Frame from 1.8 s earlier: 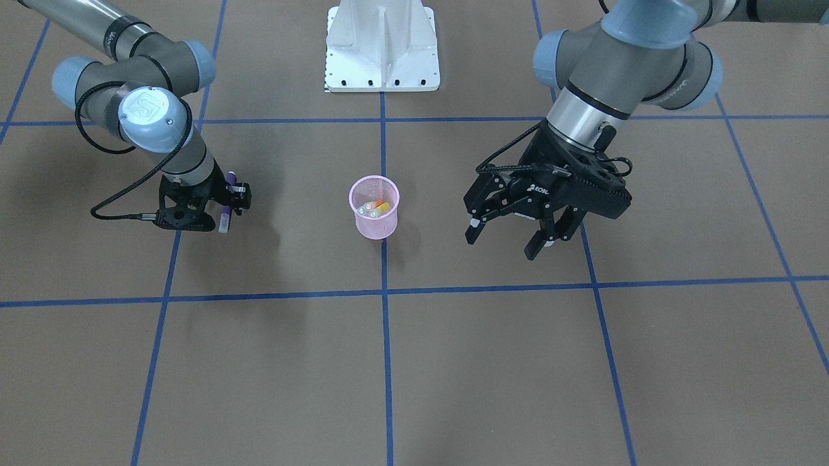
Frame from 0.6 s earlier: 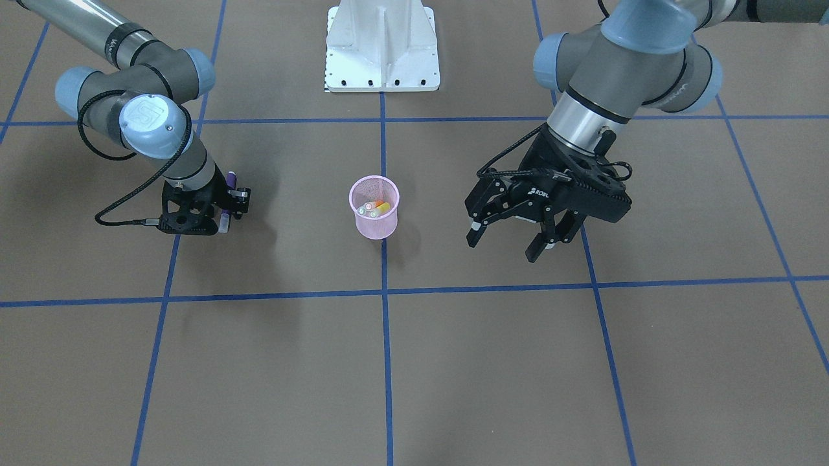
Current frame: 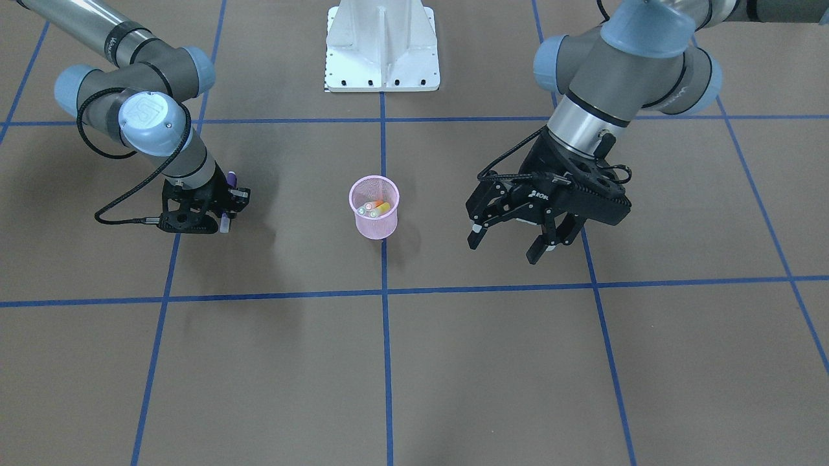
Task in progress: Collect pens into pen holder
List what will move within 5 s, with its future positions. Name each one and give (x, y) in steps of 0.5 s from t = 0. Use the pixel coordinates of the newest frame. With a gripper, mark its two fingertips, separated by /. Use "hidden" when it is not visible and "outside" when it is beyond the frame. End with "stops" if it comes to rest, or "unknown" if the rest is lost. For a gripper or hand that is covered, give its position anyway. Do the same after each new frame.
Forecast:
purple marker pen: (228, 202) (235, 196) (256, 195) (280, 195) (305, 195) (334, 194) (363, 193) (378, 198) (379, 209) stops
robot's left gripper: (527, 261)/(473, 247) (529, 263)/(475, 249) (551, 278)/(497, 265) (589, 297)/(535, 284) (613, 303)/(559, 291) (626, 304)/(573, 293) (629, 307)/(576, 297) (630, 308)/(576, 297) (631, 308)/(578, 298) (637, 310)/(583, 299) (696, 310)/(643, 300)
robot's right gripper: (233, 216)/(220, 215) (237, 210)/(229, 210) (235, 204)/(226, 205) (256, 201)/(246, 205) (322, 191)/(314, 198) (371, 177)/(363, 184) (381, 187)/(373, 194) (385, 190)/(378, 197) (391, 188)/(379, 199) (402, 153)/(361, 189) (330, 166)/(279, 195)

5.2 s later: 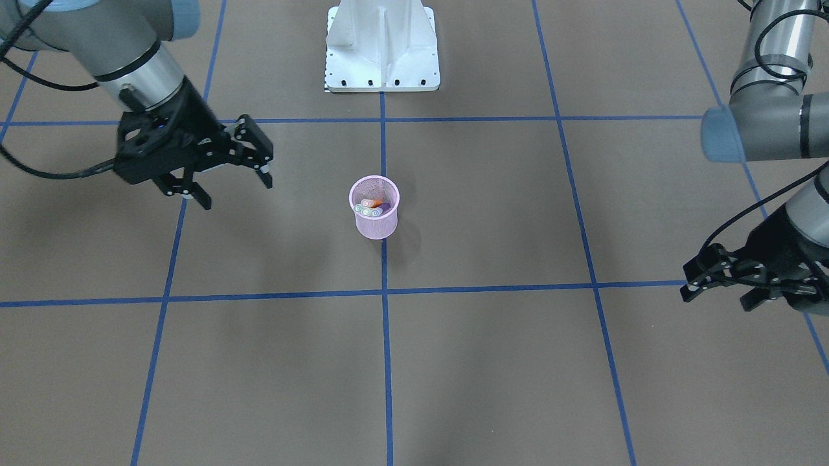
robot's left gripper: (742, 307)/(685, 297) outside/(780, 260) outside outside outside outside outside stops
robot's right gripper: (269, 184)/(213, 204) (160, 227)/(101, 226) outside outside outside outside outside outside outside outside outside

